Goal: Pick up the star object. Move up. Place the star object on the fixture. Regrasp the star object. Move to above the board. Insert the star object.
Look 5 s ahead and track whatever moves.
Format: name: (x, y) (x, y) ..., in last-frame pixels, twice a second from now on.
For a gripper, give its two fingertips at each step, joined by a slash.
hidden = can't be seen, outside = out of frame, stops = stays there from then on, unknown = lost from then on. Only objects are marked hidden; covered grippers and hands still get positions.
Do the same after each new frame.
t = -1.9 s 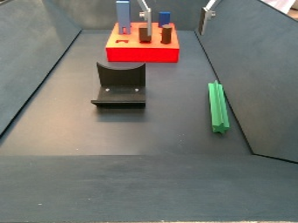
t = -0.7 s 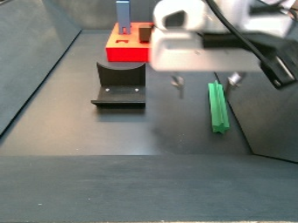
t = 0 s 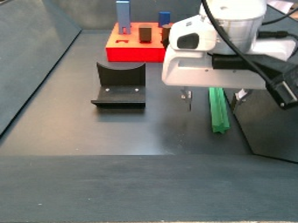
green star-shaped peg: (218, 107) (218, 107) (218, 107) (213, 106) (204, 105) (201, 104) (201, 104) (204, 96) (207, 86) (210, 73) (213, 59)
gripper: (191, 109)/(229, 110) (192, 111)/(229, 115) (192, 113)/(229, 117) (183, 114)/(219, 119) (181, 115)/(217, 120) (190, 116)/(206, 118) (190, 116)/(207, 118) (192, 111)/(208, 113) (195, 99)/(212, 102) (196, 88)/(214, 91) (199, 74)/(219, 77)

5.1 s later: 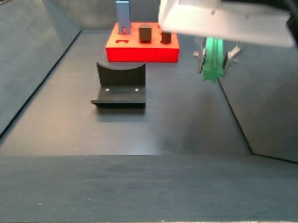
green star-shaped peg: (214, 57) (216, 36) (200, 27) (179, 25) (163, 22) (146, 19) (134, 17) (122, 19) (119, 22) hidden hidden
gripper: (201, 70)/(221, 73) (206, 49)/(228, 53) (186, 41)/(206, 43) (165, 39)/(184, 41) (147, 40)/(165, 42) (134, 31)/(153, 33) (124, 29)/(144, 29) (113, 28)/(132, 28) (113, 45)/(131, 44) (114, 69)/(130, 69) (113, 90)/(128, 89)

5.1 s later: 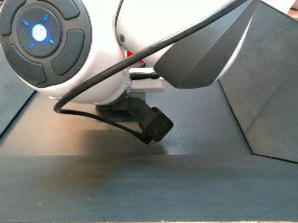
gripper: (113, 90)/(128, 89) (101, 79)/(135, 78) (97, 57)/(135, 55) (92, 25)/(131, 21) outside outside outside outside outside outside (103, 31)/(139, 27)

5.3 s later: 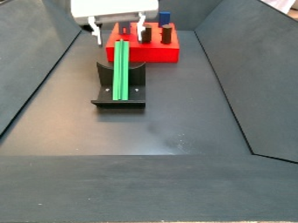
green star-shaped peg: (121, 70) (118, 60) (116, 50) (112, 27) (109, 4) hidden hidden hidden hidden (166, 0) (164, 5)
gripper: (104, 45)/(138, 42) (114, 58)/(129, 57) (109, 37)/(125, 36) (103, 6)/(122, 5) outside outside outside outside outside outside outside

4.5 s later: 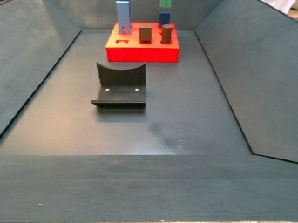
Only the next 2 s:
green star-shaped peg: (166, 0) (164, 5) (164, 8) (164, 12) (164, 15)
gripper: outside outside outside outside (159, 1)/(169, 2)

